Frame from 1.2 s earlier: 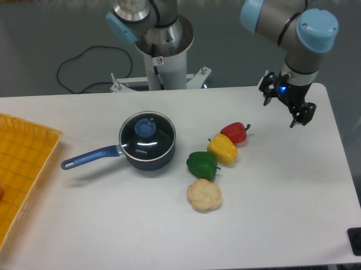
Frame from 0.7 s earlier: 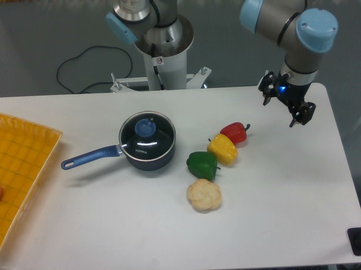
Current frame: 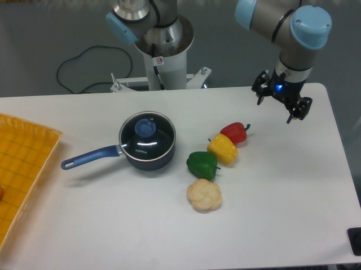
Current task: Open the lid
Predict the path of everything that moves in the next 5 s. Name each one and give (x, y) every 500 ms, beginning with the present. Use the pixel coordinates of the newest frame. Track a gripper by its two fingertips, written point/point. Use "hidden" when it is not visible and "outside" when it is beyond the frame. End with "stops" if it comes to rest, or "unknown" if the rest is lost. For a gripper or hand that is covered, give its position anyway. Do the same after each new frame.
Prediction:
gripper: (289, 120)/(261, 103) (275, 126)/(245, 112) (251, 136)/(221, 122) (212, 124)/(185, 109) (182, 115)/(157, 101) (165, 120)/(142, 106) (160, 122)/(138, 108) (158, 127)/(136, 113) (157, 129)/(135, 114) (155, 133)/(134, 118) (155, 136)/(134, 121)

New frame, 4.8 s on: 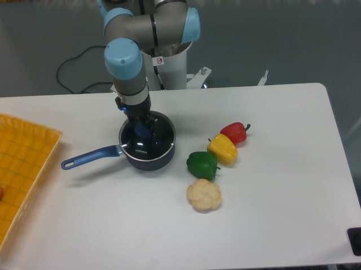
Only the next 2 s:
gripper: (155, 135)/(133, 120) (155, 135)/(134, 121) (153, 135)/(137, 123) (152, 134)/(139, 125) (156, 137)/(143, 129)

